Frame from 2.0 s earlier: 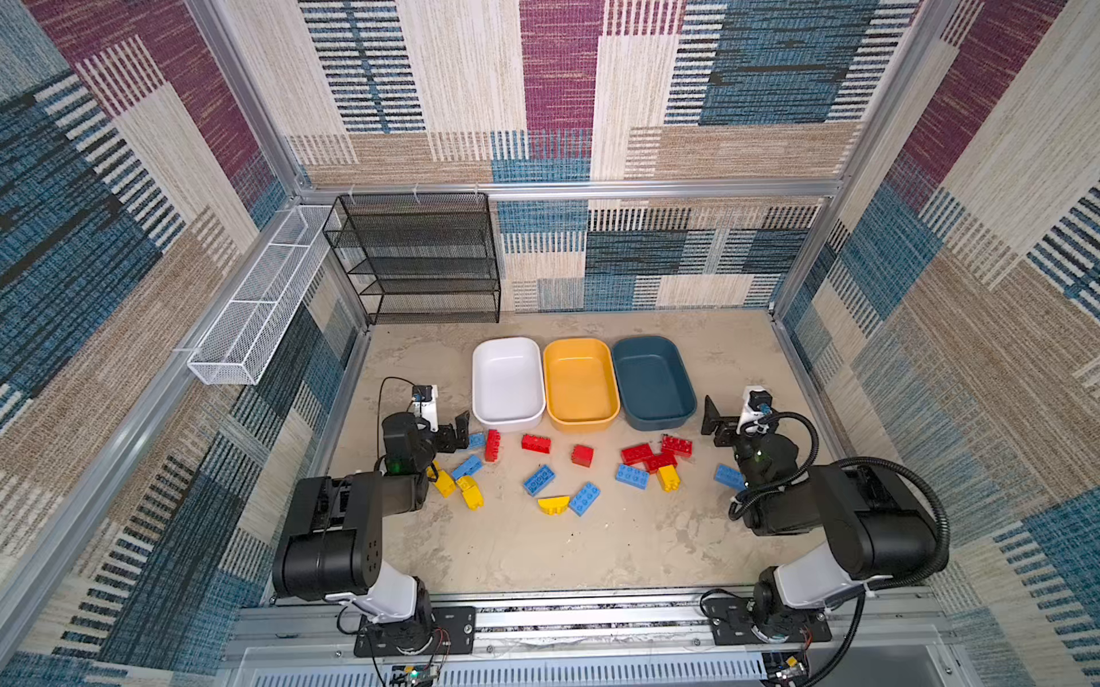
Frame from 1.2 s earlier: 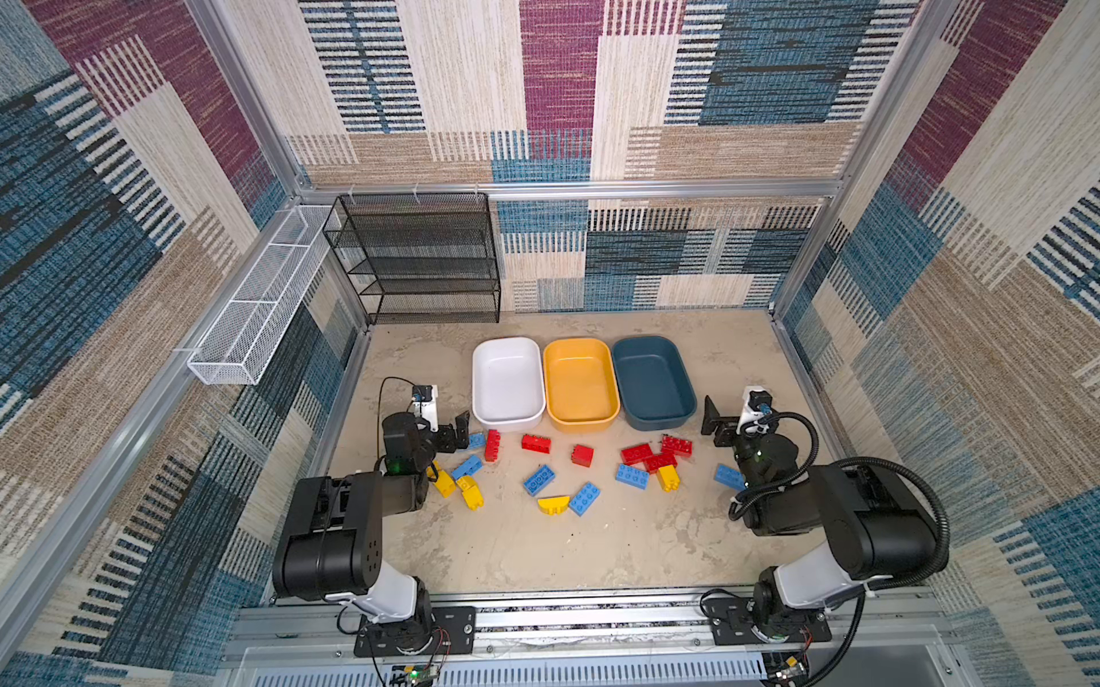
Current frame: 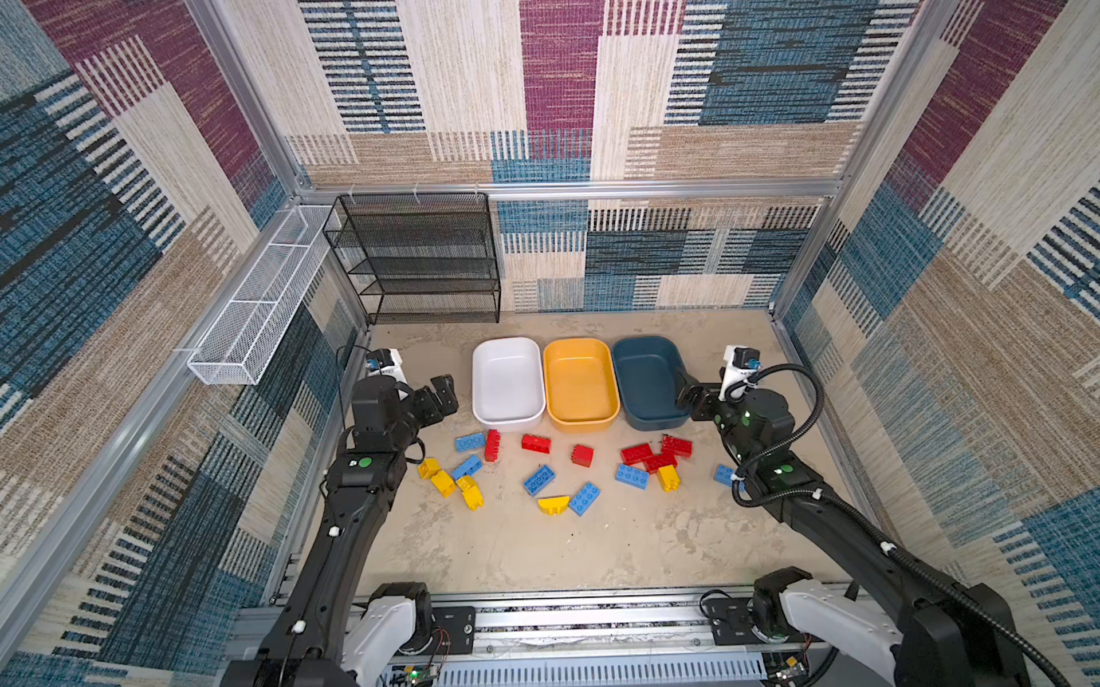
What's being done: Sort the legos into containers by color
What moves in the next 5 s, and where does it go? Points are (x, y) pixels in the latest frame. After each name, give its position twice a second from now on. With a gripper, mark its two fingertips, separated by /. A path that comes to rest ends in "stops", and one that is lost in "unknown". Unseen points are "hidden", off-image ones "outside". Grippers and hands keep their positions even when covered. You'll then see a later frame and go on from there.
yellow rounded lego brick: (669, 477) hidden hidden hidden hidden hidden (512, 386) (518, 395) (524, 404) stops
robot's left gripper: (408, 394)/(450, 378) (438, 454)/(479, 445) (450, 460)/(490, 453) (452, 461)/(491, 455) (450, 459)/(489, 453) (438, 456)/(478, 451) (437, 458)/(476, 453) (435, 461)/(472, 455) (443, 487)/(473, 479) (454, 501)/(484, 492) (465, 499)/(486, 492)
robot's right gripper: (677, 370)/(720, 370) (651, 457)/(685, 457) (655, 475)/(684, 477) (658, 470)/(671, 470) (642, 431)/(656, 430) (563, 388)/(576, 384) (506, 380)/(517, 375) (500, 380)/(526, 369) (566, 403)/(595, 391) (593, 446)/(622, 435) (591, 453)/(618, 442)

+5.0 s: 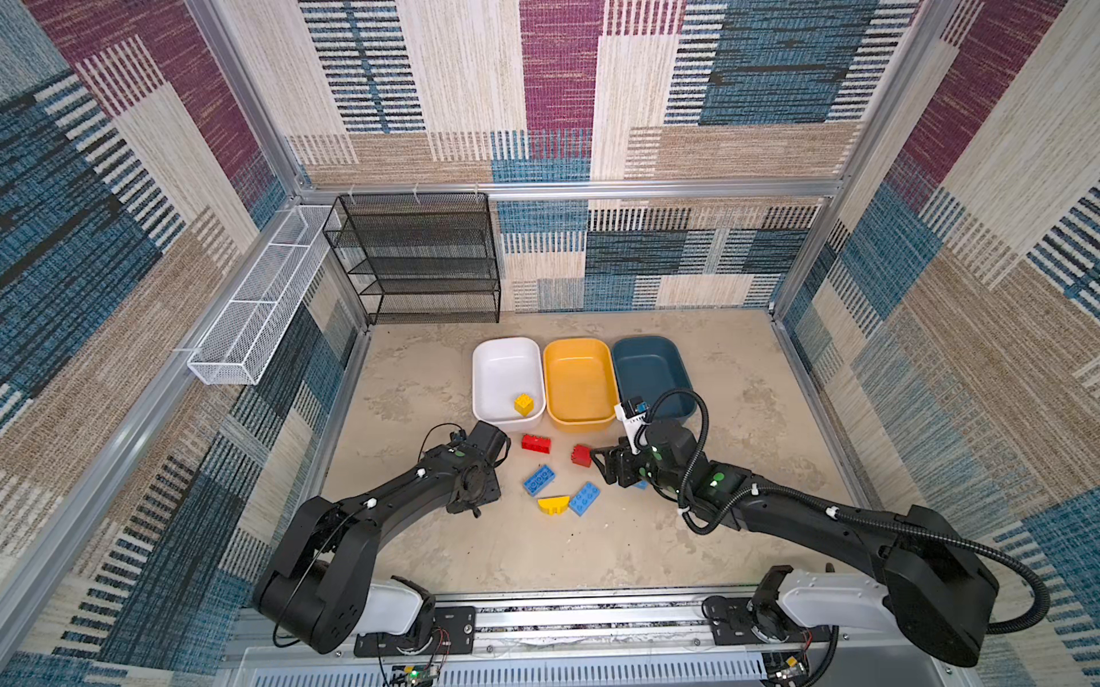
yellow curved lego piece: (553, 505) (553, 505) (553, 505) (553, 505) (553, 505) (553, 505) (553, 505) (553, 505) (549, 505) (548, 501) (543, 479)
robot's left gripper: (465, 499)/(486, 492) (471, 475)/(487, 471) (484, 414)/(500, 413) (502, 399)/(517, 398) (502, 401)/(516, 400) (496, 394)/(520, 392) (457, 395)/(506, 390) (430, 453)/(479, 449) stops
robot's right gripper: (591, 453)/(618, 442) (587, 461)/(614, 449) (582, 456)/(608, 444) (566, 425)/(594, 413) (561, 424)/(589, 412) (567, 432)/(602, 415) (538, 481)/(570, 455) (540, 522)/(567, 492) (539, 519)/(557, 498) (545, 510)/(554, 500) (536, 490)/(543, 483)

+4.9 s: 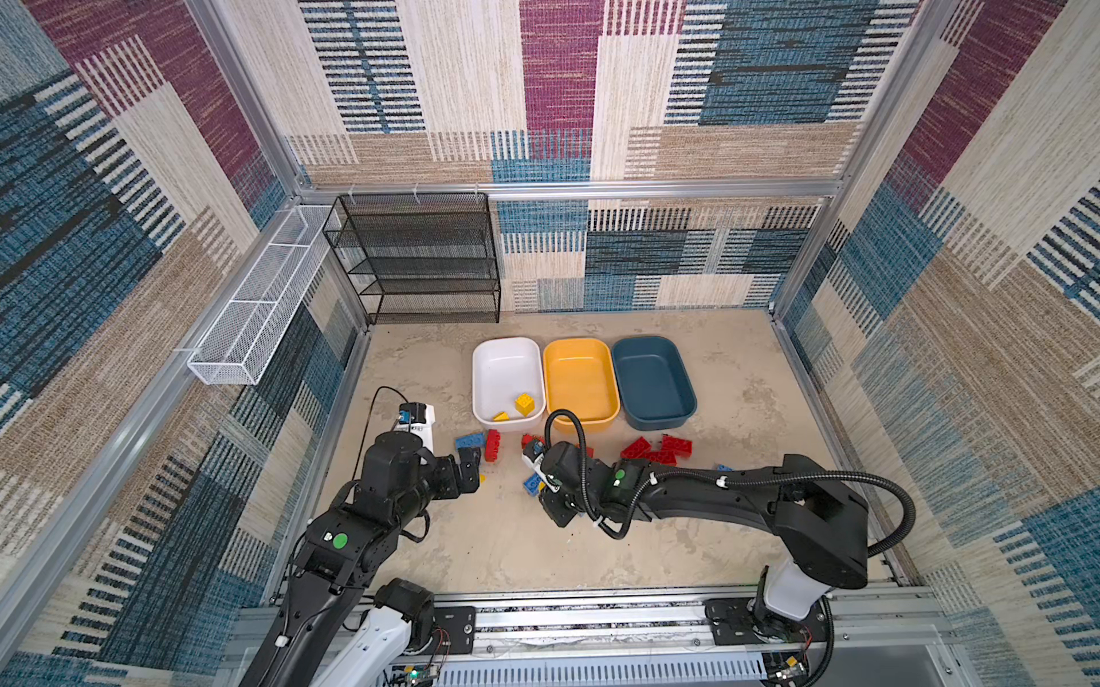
yellow curved lego piece: (547, 491) (528, 429) (517, 417) (507, 404) (497, 392) (497, 392) (497, 392) hidden hidden hidden hidden
small yellow lego brick: (474, 477) (474, 477) (474, 477) (474, 477) (474, 477) hidden hidden hidden hidden hidden (511, 398)
robot's left gripper: (429, 455)/(478, 451) (417, 452)/(467, 446) (421, 458)/(467, 451) (423, 460)/(469, 453) (429, 461)/(473, 453) (447, 482)/(484, 472) (466, 486)/(495, 477) (474, 475)/(496, 469) (479, 461)/(494, 458) (497, 403)/(511, 400) (497, 391)/(516, 387)
robot's right gripper: (542, 497)/(548, 491) (522, 431)/(529, 426) (499, 387)/(506, 383) (494, 378)/(508, 371) (509, 368)/(534, 355) (581, 429)/(609, 411) (592, 448)/(617, 433) (592, 450)/(614, 435) (593, 449)/(615, 435) (594, 459)/(615, 444) (596, 461)/(617, 447)

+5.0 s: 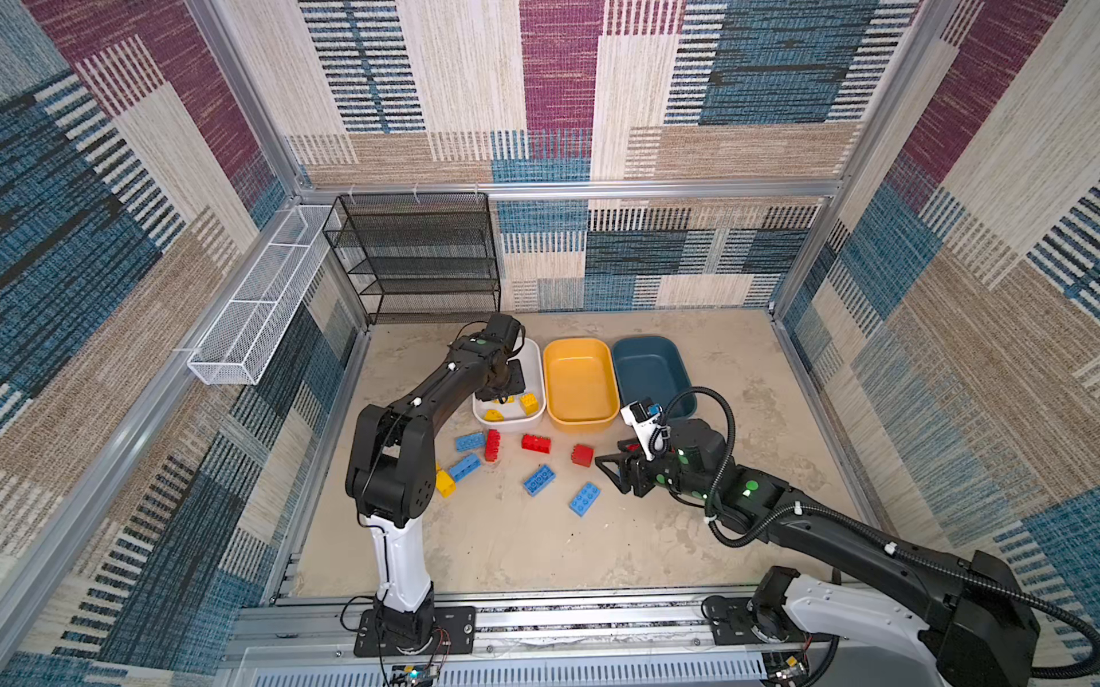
yellow lego brick: (443, 483) (443, 483) (443, 483) hidden (437, 477) (438, 476) (442, 452) (495, 376) hidden (514, 407) (514, 407)
robot's left gripper: (497, 391)/(516, 387) (457, 373)/(496, 362) (383, 395)/(428, 380) (371, 425)/(418, 412) (375, 434)/(422, 421) (376, 436)/(422, 423) (377, 436)/(424, 423) (394, 452)/(439, 440) (404, 463)/(448, 452) (407, 460)/(452, 448) (416, 463)/(450, 453)
robot's right gripper: (596, 461)/(617, 447) (556, 464)/(578, 447) (451, 478)/(469, 462) (414, 486)/(436, 469) (421, 488)/(445, 470) (435, 488)/(452, 476) (439, 458)/(452, 448) (490, 384)/(503, 378) (496, 385)/(516, 376) (521, 393)/(549, 379) (568, 436)/(590, 423)

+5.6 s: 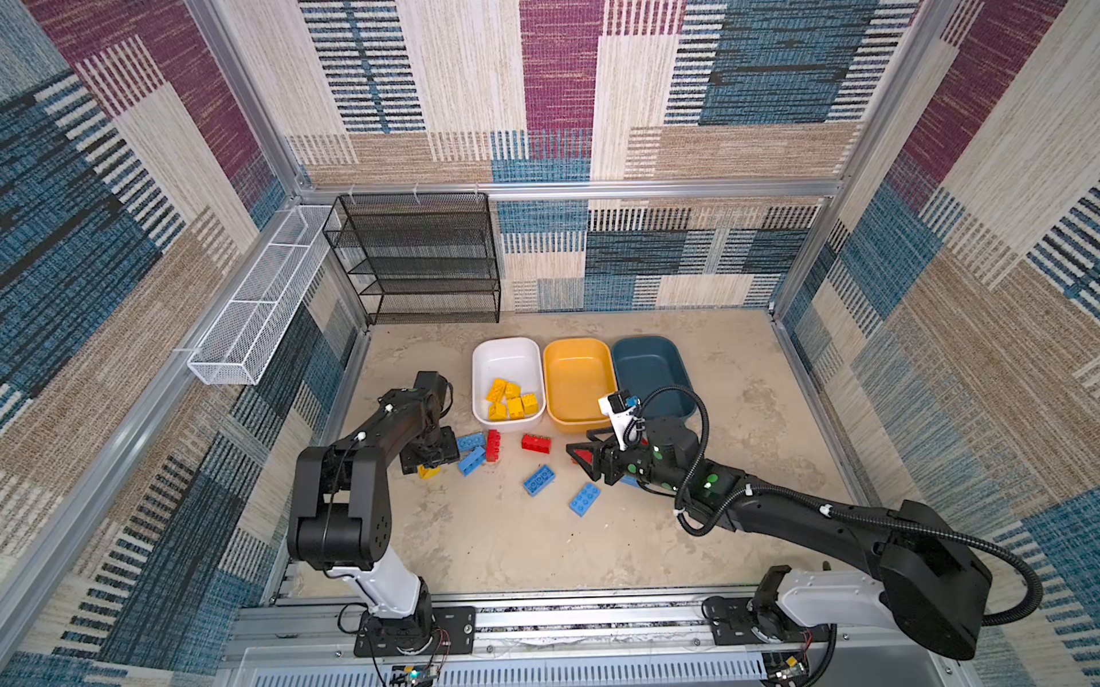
small yellow lego brick: (430, 467) (430, 467) (430, 462) hidden (490, 395) (486, 400) hidden hidden (486, 400) stops
robot's left gripper: (417, 470)/(448, 462) (419, 475)/(444, 469) (425, 465)/(442, 460) (450, 412)/(467, 408) (478, 391)/(495, 388) (479, 379)/(505, 374) (467, 390)/(498, 383) (444, 425)/(477, 420) (432, 448)/(471, 443) stops
robot's right gripper: (567, 448)/(587, 435) (566, 449)/(585, 436) (567, 449)/(585, 436) (565, 447)/(583, 435) (581, 461)/(600, 448) (587, 467)/(610, 454) (584, 479)/(610, 465) (568, 481)/(599, 468) (559, 457)/(590, 451) (562, 456)/(595, 451) (560, 462)/(587, 457)

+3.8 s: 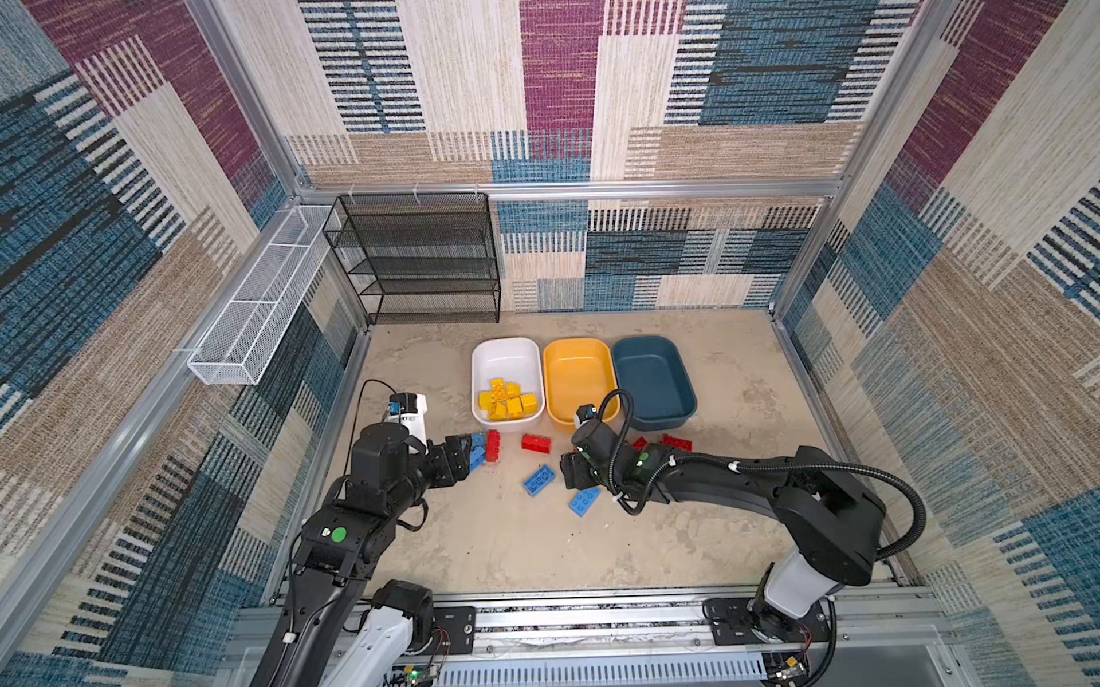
long red lego brick: (492, 447) (492, 447) (492, 447) (492, 447) (492, 447) (492, 447) (492, 447) (492, 447) (492, 447) (500, 441) (533, 410)
robot's left gripper: (434, 443)/(470, 438) (432, 449)/(470, 445) (433, 450)/(471, 446) (433, 451)/(472, 446) (438, 452)/(475, 447) (448, 456)/(483, 451) (460, 450)/(483, 447) (479, 442)/(499, 440) (488, 447)/(505, 446) (493, 449)/(503, 449) (512, 415)/(522, 415)
robot's right gripper: (562, 465)/(595, 457) (559, 450)/(588, 447) (564, 456)/(592, 452) (564, 463)/(581, 460) (564, 412)/(580, 409) (562, 386)/(579, 383) (572, 385)/(600, 380) (591, 424)/(616, 419) (592, 435)/(615, 429) stops

